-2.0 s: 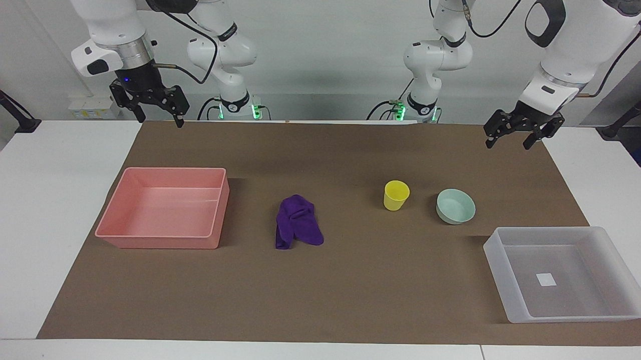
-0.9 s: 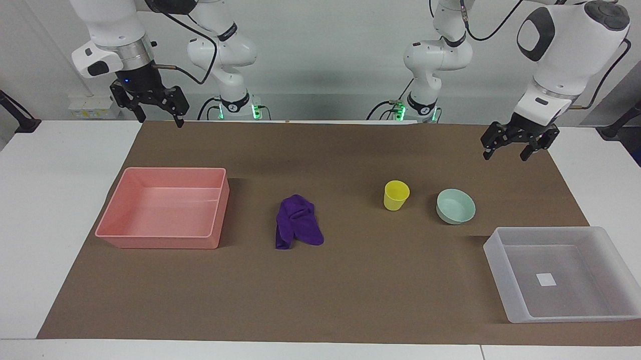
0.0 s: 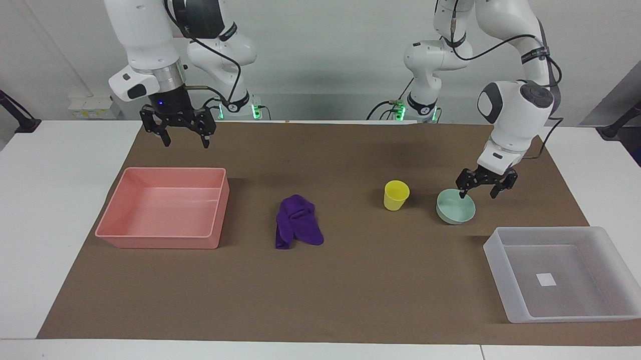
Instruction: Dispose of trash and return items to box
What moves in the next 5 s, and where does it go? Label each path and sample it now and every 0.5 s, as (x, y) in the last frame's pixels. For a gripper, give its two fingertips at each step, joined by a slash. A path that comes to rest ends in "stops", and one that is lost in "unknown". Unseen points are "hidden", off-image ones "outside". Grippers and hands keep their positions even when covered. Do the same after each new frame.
purple cloth: (298, 222) (298, 222) (298, 222) (297, 222) (285, 216) (240, 206) (172, 199) (176, 203) (184, 212) stops
mint green bowl: (456, 206) (456, 206) (456, 206) (464, 208) (493, 211) (527, 234) (547, 267) (534, 274) stops
robot's left gripper: (463, 198)/(491, 197) (457, 211)/(483, 210) (462, 215)/(474, 214) (475, 208)/(476, 208) (508, 210)/(509, 210) (555, 235)/(556, 235) (564, 266)/(566, 266) (549, 273)/(550, 273) (545, 274)/(563, 270) (529, 238)/(562, 236) (456, 202)/(487, 202)
robot's right gripper: (171, 145)/(207, 147) (231, 197)/(262, 194) (279, 222)/(307, 218) (283, 225)/(301, 223) (286, 214)/(290, 214) (228, 198)/(232, 199) (167, 197)/(171, 197) (172, 202)/(175, 202) (165, 203)/(184, 204) (156, 197)/(186, 198) (169, 176)/(201, 180)

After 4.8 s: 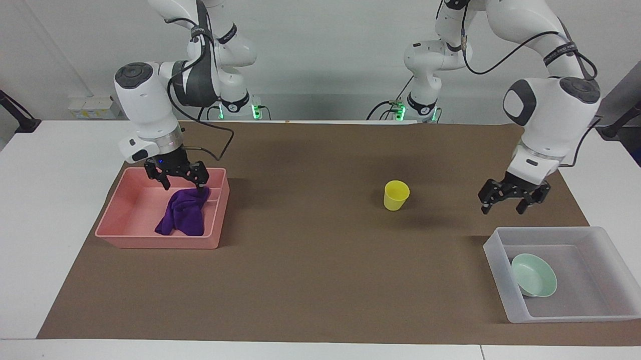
yellow cup: (397, 195) (397, 195) (397, 195) (400, 198) (432, 208) (498, 229) (536, 249) (537, 262) (533, 265) stops
robot's left gripper: (486, 212)/(518, 211) (423, 200)/(452, 201) (401, 199)/(423, 201) (405, 199)/(406, 199) (442, 207)/(443, 207) (518, 228)/(519, 228) (560, 248)/(561, 248) (552, 260)/(553, 260) (542, 262)/(549, 261) (534, 253)/(564, 250) (498, 206)/(533, 208)
robot's right gripper: (169, 188)/(200, 191) (155, 157)/(189, 161) (141, 123)/(176, 128) (143, 123)/(178, 128) (143, 119)/(179, 123) stops

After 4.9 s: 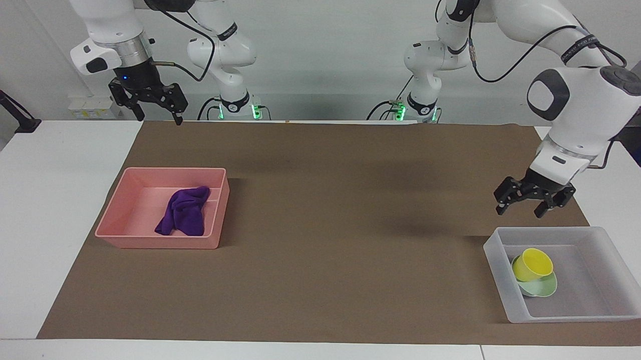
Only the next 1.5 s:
robot's left gripper: (502, 212)/(537, 214) (486, 162)/(522, 165) (493, 151)/(529, 153) (493, 150)/(529, 152)

